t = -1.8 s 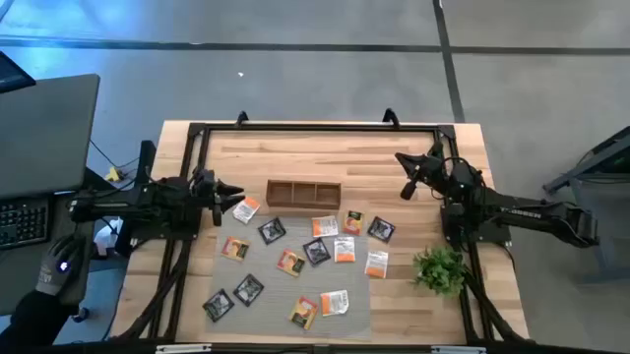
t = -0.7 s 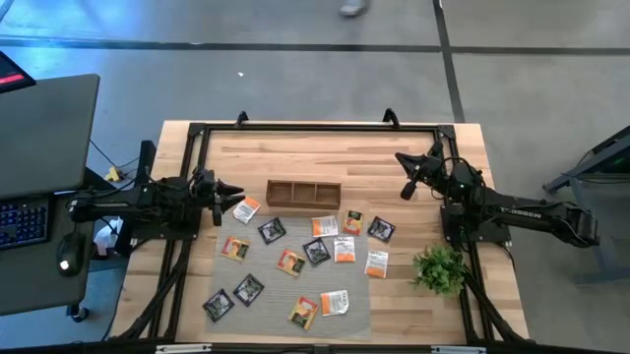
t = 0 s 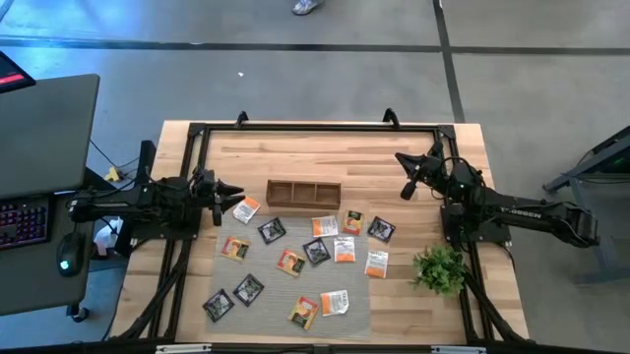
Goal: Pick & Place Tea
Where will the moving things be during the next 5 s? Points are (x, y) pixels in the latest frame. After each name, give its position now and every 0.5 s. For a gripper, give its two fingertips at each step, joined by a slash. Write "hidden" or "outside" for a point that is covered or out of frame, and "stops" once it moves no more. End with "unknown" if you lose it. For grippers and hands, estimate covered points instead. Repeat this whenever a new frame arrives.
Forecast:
robot's left gripper: (244, 191)/(245, 197) (244, 191)/(245, 197) (244, 191)/(245, 197) (244, 191)/(245, 197) (244, 191)/(245, 197) (244, 191)/(245, 197) (244, 191)/(245, 197) (243, 193)/(245, 199) (242, 179)/(244, 185) stops
robot's right gripper: (395, 155)/(395, 154) (395, 155)/(395, 154) (395, 155)/(395, 154) (395, 155)/(395, 154) (395, 154)/(395, 154) (397, 152)/(397, 151) (395, 154)/(395, 153) (391, 160)/(391, 160) (371, 177)/(373, 170) (357, 214)/(358, 206) (358, 216)/(360, 210)

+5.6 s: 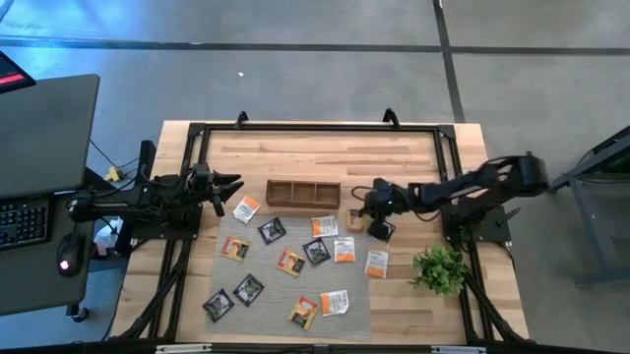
yellow tea packet: (354, 220) (342, 186) (320, 187) (323, 183) (324, 187) stops
robot's left gripper: (241, 177)/(244, 183) (241, 176)/(243, 182) (240, 174)/(243, 179) (240, 174)/(243, 180) (240, 174)/(243, 180) (240, 175)/(243, 180) (252, 198)/(254, 203) (249, 217)/(250, 224) (240, 236)/(241, 243) (236, 236)/(237, 243) (236, 240)/(236, 241)
robot's right gripper: (359, 211)/(359, 211) (349, 184)/(349, 184) (326, 185)/(326, 185) (329, 177)/(329, 177) (325, 179)/(326, 173) (311, 199)/(311, 192) (309, 199)/(308, 191) (310, 189)/(310, 182) stops

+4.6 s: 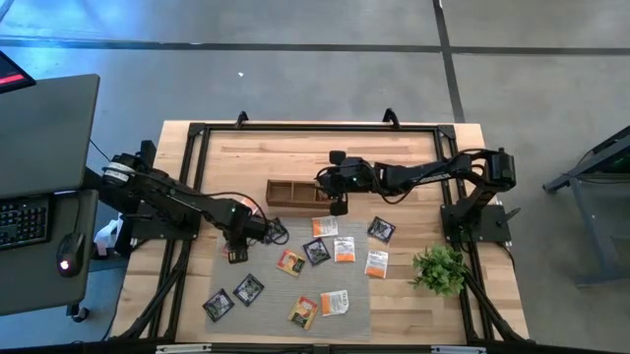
yellow tea packet: (235, 249) (238, 248) (252, 245) hidden (289, 221) (297, 219) (301, 219) (307, 214) stops
robot's left gripper: (236, 237)/(237, 243) (239, 240)/(239, 240) (251, 233)/(251, 233) (269, 220)/(269, 220) (280, 217)/(280, 217) (291, 211)/(291, 211) (291, 221)/(292, 224) (288, 217)/(294, 226) (291, 222)/(292, 223) (287, 216)/(288, 217) (292, 224)/(295, 229)
robot's right gripper: (314, 188)/(314, 181) (314, 188)/(314, 181) (310, 192)/(310, 185) (308, 214)/(308, 208) (300, 217)/(301, 212) stops

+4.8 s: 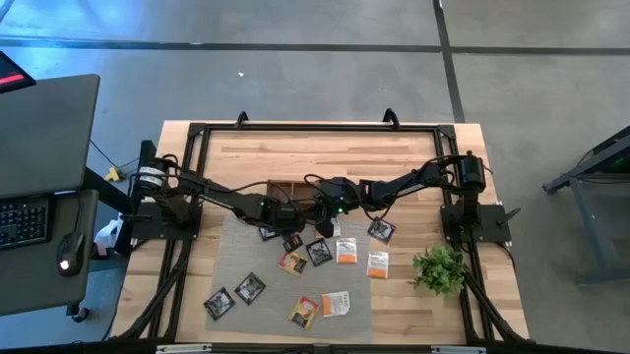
robot's left gripper: (292, 226)/(293, 228) (290, 220)/(295, 227) (288, 220)/(293, 226) (289, 224)/(289, 224) (288, 222)/(288, 222) (267, 218)/(267, 218) (278, 220)/(278, 220) (286, 230)/(286, 230) (286, 232)/(286, 232) (288, 221)/(288, 221) (294, 222)/(294, 222)
robot's right gripper: (304, 218)/(305, 213) (304, 219)/(305, 213) (305, 219)/(306, 213) (305, 219)/(306, 213) (304, 219)/(305, 214) (302, 222)/(302, 217) (300, 232)/(301, 228) (300, 235)/(302, 230) (301, 233)/(305, 222) (304, 225)/(309, 215) (313, 218)/(318, 208)

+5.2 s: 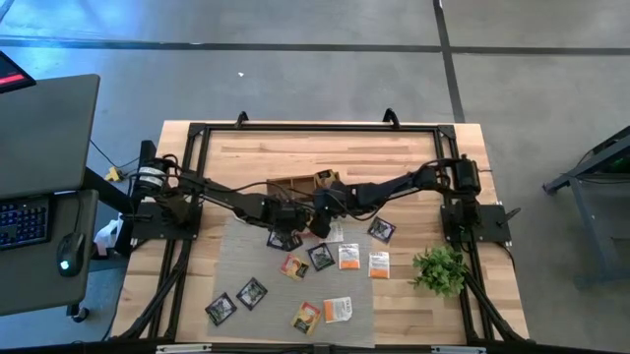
yellow tea packet: (306, 226) (307, 228) (311, 229) (312, 226) (310, 224) (314, 228) (314, 229) (315, 228) (314, 219) (308, 189) (306, 178)
robot's left gripper: (294, 224)/(294, 224) (298, 224)/(298, 224) (310, 227)/(310, 227) (305, 223)/(305, 223) (293, 220)/(293, 220) (304, 224)/(304, 224) (305, 226)/(305, 226) (305, 225)/(305, 225) (303, 218)/(303, 218) (297, 204)/(297, 204) (293, 198)/(293, 198)
robot's right gripper: (312, 215)/(318, 206) (312, 218)/(318, 210) (318, 220)/(324, 212) (323, 224)/(329, 217) (318, 225)/(323, 218) (317, 229)/(323, 220) (324, 225)/(330, 215) (327, 226)/(332, 217) (329, 221)/(330, 220) (330, 180)/(330, 179) (328, 165)/(328, 165)

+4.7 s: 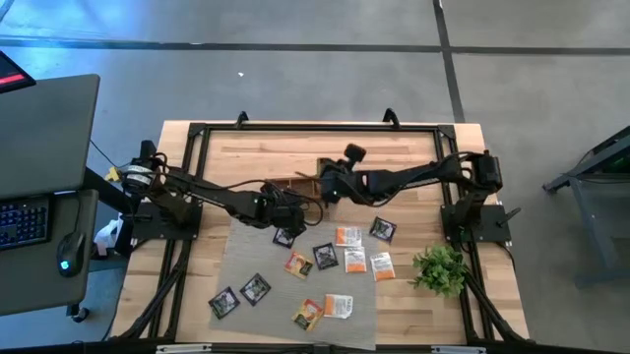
yellow tea packet: (306, 176) (306, 179) (306, 181) (306, 183) hidden hidden (329, 174) stops
robot's left gripper: (296, 202)/(296, 202) (293, 198)/(293, 198) (292, 197)/(292, 197) (285, 193)/(285, 193) (276, 181)/(276, 181) (273, 187)/(273, 187) (255, 184)/(255, 184) (255, 189)/(257, 193) (279, 244)/(280, 248) (282, 253)/(284, 257) (289, 262)/(291, 265)
robot's right gripper: (331, 162)/(331, 162) (327, 169)/(327, 168) (325, 174)/(326, 170) (318, 184)/(320, 181) (326, 182)/(327, 182) (318, 188)/(318, 188) (317, 235)/(316, 231) (312, 256)/(307, 246) (310, 275)/(304, 265) (306, 272)/(300, 263) (303, 268)/(299, 261)

